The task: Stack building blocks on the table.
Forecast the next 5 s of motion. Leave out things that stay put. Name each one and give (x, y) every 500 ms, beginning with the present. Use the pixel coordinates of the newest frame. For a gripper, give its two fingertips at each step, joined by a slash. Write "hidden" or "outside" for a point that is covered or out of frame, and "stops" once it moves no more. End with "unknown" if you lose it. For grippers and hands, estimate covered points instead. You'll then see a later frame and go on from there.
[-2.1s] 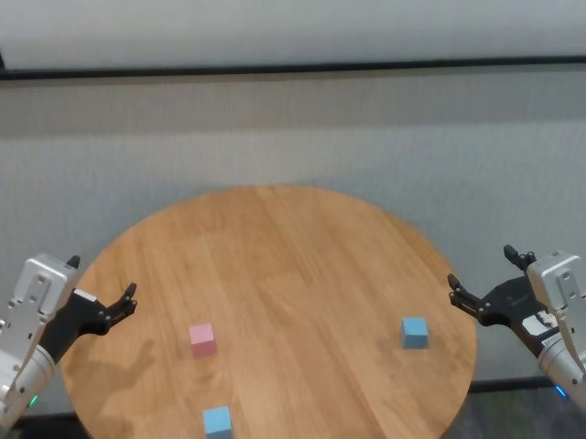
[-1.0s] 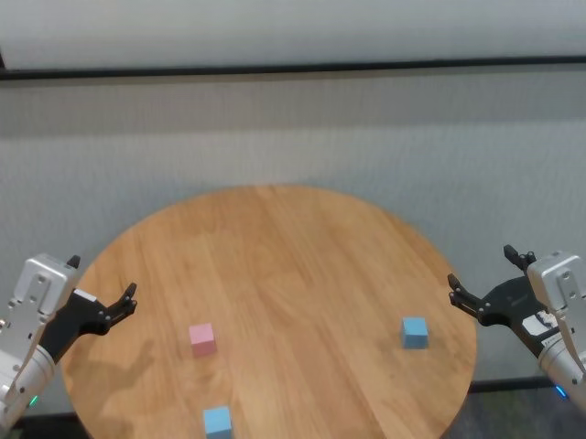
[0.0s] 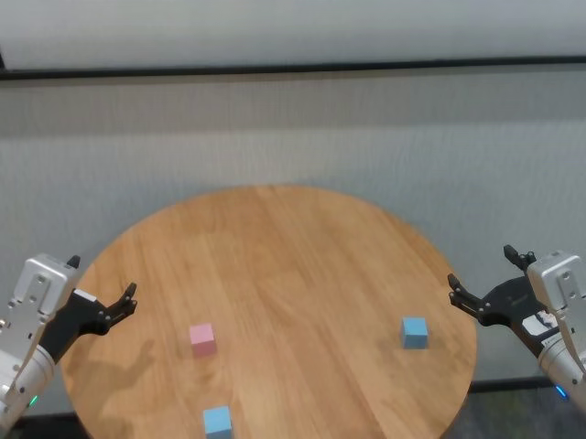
robot's left gripper: (80, 251)/(132, 278) (142, 255)/(190, 295) (224, 291)/(262, 344) (237, 315)/(269, 370) (227, 334)/(254, 390) (231, 363)/(254, 421) (234, 382)/outside (230, 386)/outside stops

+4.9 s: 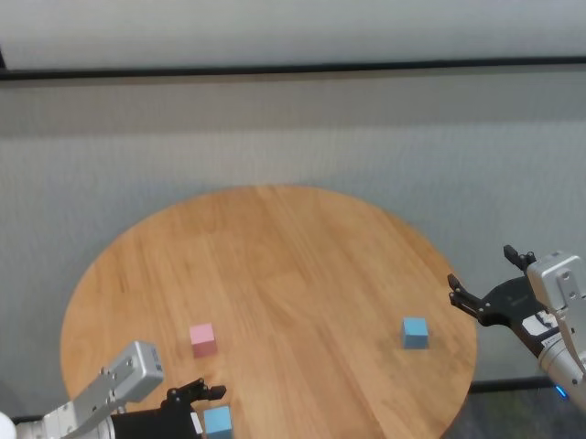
light blue cube: (218, 424) (218, 424) (219, 425) (215, 420) (224, 354) (280, 325) (292, 329) (305, 334) (309, 331) (300, 318) (289, 311)
robot's left gripper: (228, 385)/(249, 437) (228, 387)/(247, 437) (230, 396)/(245, 434) (226, 389)/(237, 412) (237, 337)/(250, 356) (278, 303)/(291, 322) (301, 303)/(313, 321) (313, 314)/(325, 332) (312, 309)/(325, 325) (304, 298)/(317, 313) (294, 292)/(307, 307)

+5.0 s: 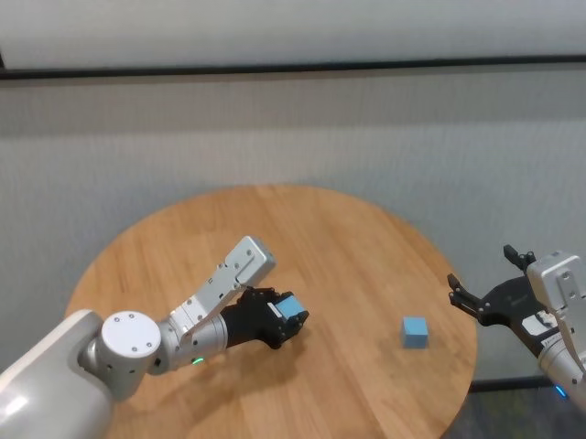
light blue cube: (289, 311) (284, 313) (284, 317) stops
robot's left gripper: (294, 292)/(307, 307) (287, 294)/(300, 310) (285, 298)/(298, 314) (279, 287)/(298, 309) (260, 261)/(291, 294) (231, 248)/(268, 287) (216, 254)/(252, 296) stops
robot's right gripper: (451, 278)/(501, 252) (451, 278)/(501, 252) (451, 278)/(501, 252) (451, 278)/(501, 252) (451, 278)/(501, 252) (451, 278)/(501, 252) (449, 278)/(499, 252) (426, 285)/(475, 257) (406, 297)/(456, 271) (403, 307)/(455, 286) (395, 318)/(447, 302)

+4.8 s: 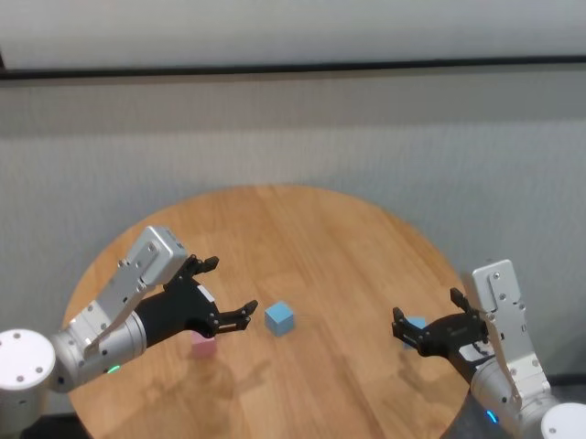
robot's right gripper: (398, 314)/(450, 297) (392, 322)/(443, 309) (389, 325)/(440, 312) (389, 325)/(439, 311) (386, 325)/(437, 308) (388, 326)/(438, 310) (385, 329)/(434, 313) (380, 331)/(428, 314) stops

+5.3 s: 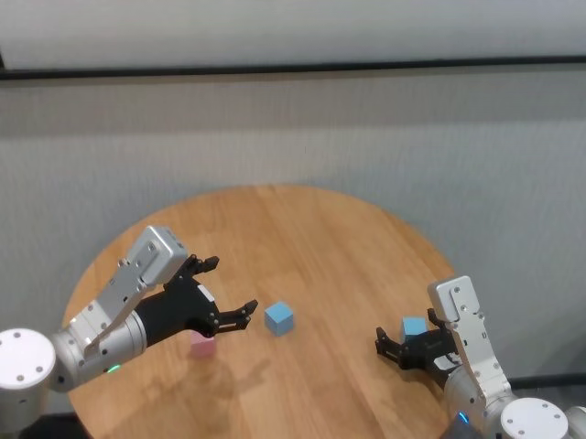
light blue cube: (415, 333) (415, 333) (415, 332) (415, 330) (410, 316) (387, 293) (351, 285) (313, 290) (291, 293) (280, 293) (278, 298)
robot's left gripper: (217, 254)/(253, 295) (217, 254)/(253, 295) (217, 254)/(253, 295) (217, 254)/(253, 295) (217, 254)/(253, 295) (217, 254)/(253, 295) (217, 254)/(253, 295) (216, 254)/(252, 295) (208, 255)/(245, 296) (202, 256)/(239, 296) (200, 256)/(237, 296)
robot's right gripper: (379, 333)/(426, 316) (383, 332)/(424, 317) (393, 329)/(420, 320) (399, 327)/(417, 321) (392, 310)/(410, 304) (367, 284)/(385, 277) (332, 283)/(349, 275) (292, 291)/(309, 282) (271, 293)/(288, 283) (259, 294)/(276, 285) (258, 300)/(274, 290)

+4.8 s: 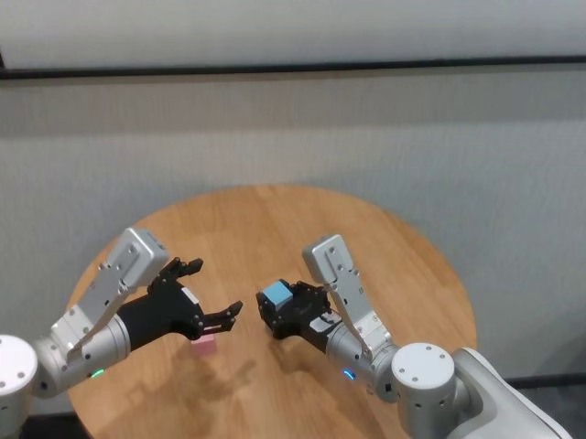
robot's right gripper: (258, 299)/(274, 289) (259, 301)/(275, 292) (259, 300)/(275, 291) (258, 300)/(274, 291) (258, 301)/(273, 291) (256, 303)/(273, 292) (254, 306)/(279, 290) (252, 293)/(291, 270) (272, 268)/(317, 243) (312, 263)/(359, 241) (331, 270)/(378, 249)

